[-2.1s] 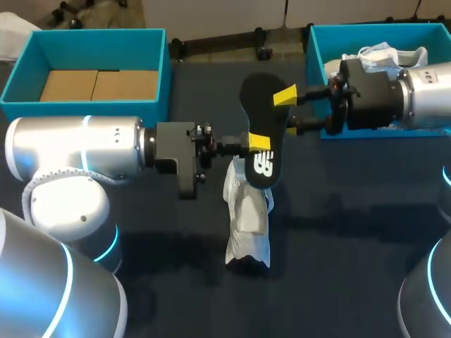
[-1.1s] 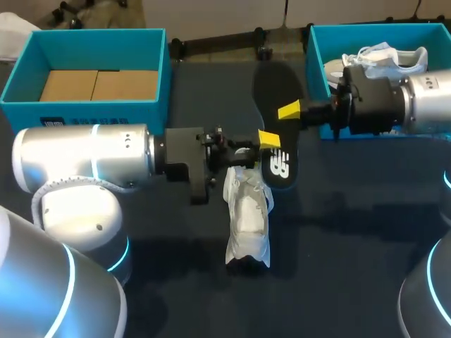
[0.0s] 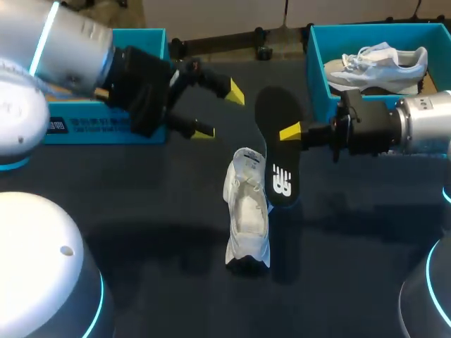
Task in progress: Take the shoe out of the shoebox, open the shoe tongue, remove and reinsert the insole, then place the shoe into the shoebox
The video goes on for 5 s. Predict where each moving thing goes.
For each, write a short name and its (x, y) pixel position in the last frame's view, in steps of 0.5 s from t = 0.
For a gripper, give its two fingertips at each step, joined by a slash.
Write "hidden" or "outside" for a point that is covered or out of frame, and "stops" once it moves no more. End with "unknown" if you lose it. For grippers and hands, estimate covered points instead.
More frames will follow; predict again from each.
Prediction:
black and blue insole: (280, 145) (272, 144) (271, 144) (271, 143) (271, 142) (273, 143) (277, 146) (280, 149) (283, 145) (283, 143) (280, 141)
robot's left gripper: (242, 100)/(215, 131) (256, 75)/(218, 103) (274, 58)/(227, 79) (283, 56)/(230, 66) (301, 57)/(248, 61) (315, 60)/(262, 64) (323, 59)/(269, 68) (305, 59)/(254, 74) (291, 69)/(245, 91) (277, 73)/(239, 103) (257, 86)/(229, 115)
robot's right gripper: (280, 138)/(280, 140) (272, 138)/(272, 139) (270, 137)/(271, 138) (271, 136)/(271, 137) (271, 135)/(271, 137) (273, 136)/(273, 137) (275, 138)/(275, 139) (280, 141)/(280, 142) (284, 136)/(284, 137) (284, 134)/(284, 135) (287, 129)/(287, 130)

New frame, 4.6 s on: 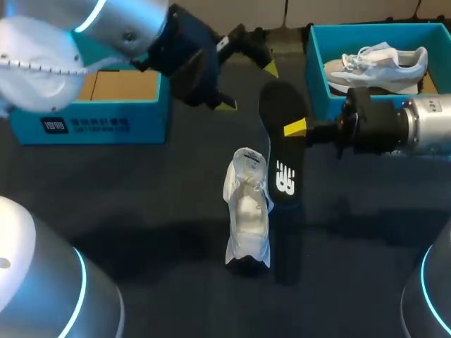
black and blue insole: (283, 142) (280, 141) (277, 139) (274, 138) (268, 141) (264, 142) (262, 141) (261, 140) (261, 143) (258, 150) (251, 156)
robot's left gripper: (272, 75)/(236, 105) (255, 89)/(229, 118) (248, 95)/(237, 127) (246, 99)/(251, 129) (256, 101)/(264, 130) (261, 102)/(267, 128) (262, 108)/(265, 124) (264, 114)/(265, 122) (265, 119)/(266, 121) (263, 129)/(263, 132) (257, 138)/(257, 142)
robot's right gripper: (284, 134)/(284, 135) (287, 128)/(287, 129) (283, 124)/(283, 125) (275, 129)/(275, 131) (267, 133)/(267, 134) (263, 134)/(263, 135) (263, 133)/(263, 134) (261, 133)/(261, 134) (261, 132)/(262, 137) (282, 124)/(289, 148) (305, 135)/(317, 146)

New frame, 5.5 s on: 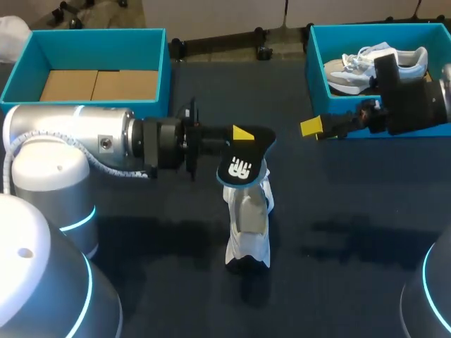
black and blue insole: (247, 154) (244, 153) (228, 146) (219, 142) (214, 145) (203, 146) (203, 155) (206, 165) (213, 182) (223, 192) (225, 201)
robot's left gripper: (253, 139)/(253, 143) (254, 140)/(254, 143) (239, 139)/(239, 142) (235, 141)/(236, 145) (232, 145)/(232, 148) (221, 145)/(221, 149) (221, 157)/(222, 160) (224, 162)/(224, 165) (229, 182)/(229, 185) (237, 193)/(237, 196) (237, 201)/(237, 204)
robot's right gripper: (303, 131)/(316, 135) (303, 134)/(316, 133) (317, 153)/(324, 130) (320, 187)/(320, 154) (317, 187)/(318, 155) (308, 200)/(313, 162) (295, 211)/(303, 172) (294, 210)/(302, 171) (291, 226)/(294, 184) (285, 228)/(288, 187) (288, 224)/(289, 183)

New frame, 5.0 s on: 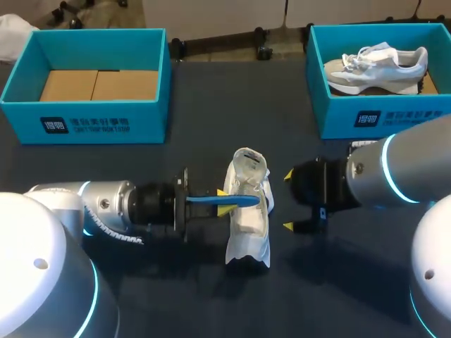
black and blue insole: (225, 201) (225, 202) (228, 206) (234, 207) (240, 207) (247, 207) (245, 207) (247, 209) stops
robot's left gripper: (237, 201)/(237, 204) (237, 202)/(237, 205) (239, 207)/(239, 209) (245, 205)/(245, 208) (250, 207)/(250, 209) (254, 208)/(254, 211) (250, 208)/(250, 211) (252, 208)/(252, 211) (253, 210)/(253, 212) (253, 210)/(253, 212) (256, 202)/(256, 215)
robot's right gripper: (288, 224)/(289, 183) (282, 220)/(280, 181) stops

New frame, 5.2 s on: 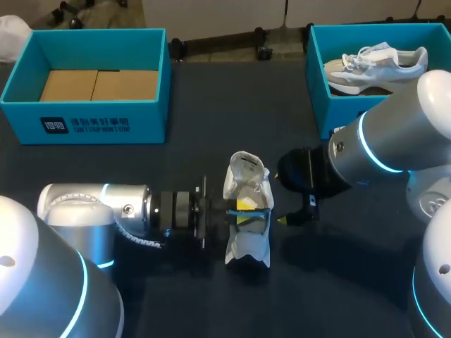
black and blue insole: (247, 211) (247, 206) (247, 208) (247, 205) (249, 203) stops
robot's left gripper: (254, 211)/(254, 214) (253, 210)/(253, 213) (255, 202)/(255, 218) (254, 214)/(253, 217) (256, 212)/(255, 215) (254, 209)/(254, 220) (253, 215)/(253, 217) (258, 203)/(256, 219) (253, 217)/(252, 219) (258, 210)/(257, 214) (252, 215)/(250, 223)

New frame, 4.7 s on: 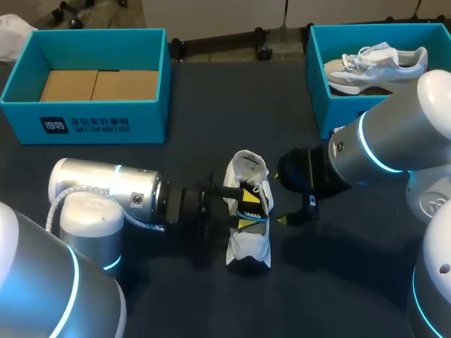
robot's left gripper: (259, 204)/(256, 219) (249, 221)/(249, 223) (256, 209)/(254, 221) (250, 219)/(249, 221) (251, 219)/(250, 222) (253, 194)/(246, 227) (246, 188)/(239, 217) (242, 206)/(242, 207) (237, 205)/(237, 205) (239, 202)/(238, 202) (240, 201)/(239, 202)
robot's right gripper: (282, 219)/(280, 181) (282, 219)/(280, 181) (282, 219)/(280, 181) (282, 219)/(280, 181) (282, 219)/(280, 181) (282, 219)/(280, 181) (282, 219)/(280, 181) (282, 219)/(280, 181) (298, 207)/(296, 168) (322, 193)/(318, 153) (347, 175)/(339, 135)

